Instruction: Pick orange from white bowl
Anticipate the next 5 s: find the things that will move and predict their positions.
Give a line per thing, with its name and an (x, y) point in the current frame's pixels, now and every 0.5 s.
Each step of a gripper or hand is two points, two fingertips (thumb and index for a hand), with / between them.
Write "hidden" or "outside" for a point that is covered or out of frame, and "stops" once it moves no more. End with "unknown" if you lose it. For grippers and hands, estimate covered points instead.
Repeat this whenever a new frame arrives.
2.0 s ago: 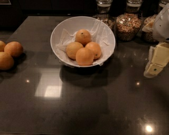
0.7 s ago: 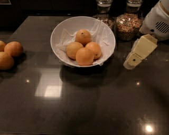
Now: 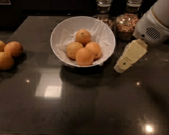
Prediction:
robot gripper: (118, 71)/(119, 66) (103, 67)/(106, 63) (87, 60)/(90, 56) (85, 61)/(87, 57) (79, 60)/(82, 56) (72, 59)/(75, 55) (67, 59)/(70, 54) (69, 58)/(77, 49) (71, 58)/(82, 47) (72, 58)/(84, 47) (72, 58)/(86, 48)

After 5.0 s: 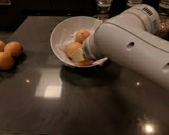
orange: (85, 57) (85, 57) (85, 57) (85, 57) (85, 57) (85, 57) (85, 57) (85, 57) (85, 54) (86, 48) (86, 42)
robot gripper: (72, 58)/(86, 48) (72, 59)/(86, 48) (73, 60)/(87, 49) (73, 60)/(87, 49) (74, 59)/(87, 49) (74, 59)/(87, 50) (75, 59)/(87, 50) (75, 59)/(87, 50) (75, 56)/(87, 48) (76, 51)/(86, 43) (77, 45)/(86, 38)
human hand: outside outside outside outside outside outside (154, 1)/(156, 3) (132, 1)/(134, 3) (121, 1)/(123, 4) (119, 2)/(120, 4) outside

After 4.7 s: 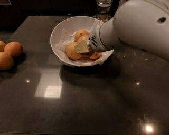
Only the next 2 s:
orange: (86, 46) (87, 40) (86, 38) (87, 38) (91, 40)
robot gripper: (76, 49)/(86, 41) (78, 42)/(85, 36) (78, 42)/(84, 33) (80, 45)/(85, 32) (84, 48)/(88, 32)

